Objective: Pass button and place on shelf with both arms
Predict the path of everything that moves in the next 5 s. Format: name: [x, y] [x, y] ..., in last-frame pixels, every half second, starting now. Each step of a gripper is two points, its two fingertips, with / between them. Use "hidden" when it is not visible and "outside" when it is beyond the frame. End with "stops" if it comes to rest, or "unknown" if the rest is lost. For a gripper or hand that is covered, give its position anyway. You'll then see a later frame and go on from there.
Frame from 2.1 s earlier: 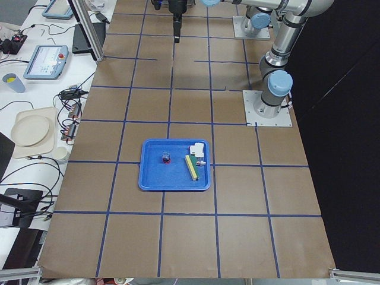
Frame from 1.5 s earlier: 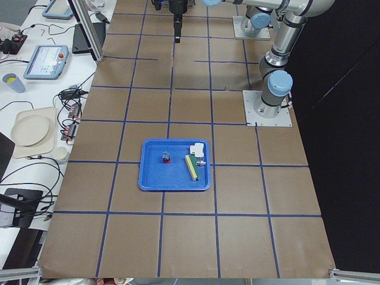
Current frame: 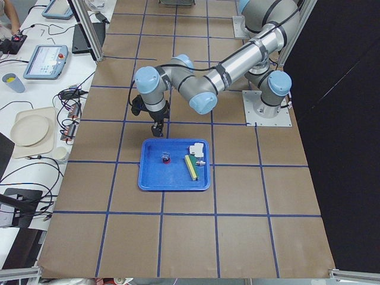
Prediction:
red push button: [166, 158] [166, 158] [166, 158] [166, 158] [166, 158] [168, 150] [174, 118] hidden hidden hidden hidden
robot's left gripper: [163, 133]/[169, 117] [158, 156]/[164, 140] [161, 162]/[167, 145] [164, 161]/[169, 147] [165, 160]/[168, 151] [166, 155]/[168, 149] [175, 124]/[177, 116] [180, 68]/[181, 61] [187, 26]/[188, 18] [191, 9]/[191, 1] [191, 4]/outside
robot's right gripper: outside outside outside outside outside [188, 3]/[195, 2] [185, 1]/[196, 2] outside/[196, 1] outside [182, 0]/[197, 1] [182, 3]/[198, 2]

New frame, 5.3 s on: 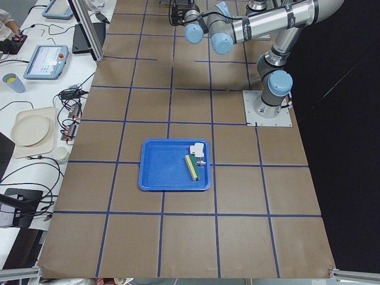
robot's left gripper: [190, 5]/outside [190, 9]/[190, 1] [190, 9]/[191, 2] [190, 9]/[191, 1] [190, 9]/[191, 1] [191, 8]/[191, 1] [191, 8]/[191, 0] [191, 8]/[191, 0] [191, 8]/[192, 0] [191, 8]/outside [191, 13]/outside
robot's right gripper: [179, 0]/[195, 0] [179, 1]/[195, 1] [181, 4]/[197, 4] [182, 5]/[198, 5] [184, 6]/[200, 5] [187, 5]/[202, 4] [188, 6]/[203, 4] [189, 6]/[201, 4] stops

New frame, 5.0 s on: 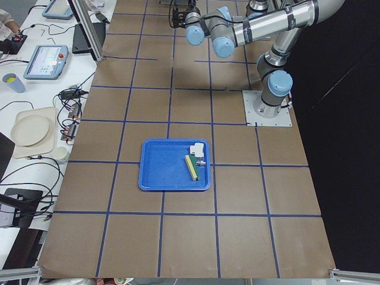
robot's left gripper: [191, 13]/outside [185, 27]/[183, 9] [173, 50]/[170, 33] [163, 50]/[164, 37] [169, 42]/[169, 31] [177, 46]/[177, 34] stops
robot's right gripper: [192, 5]/[199, 4] outside outside outside outside outside outside outside outside outside outside

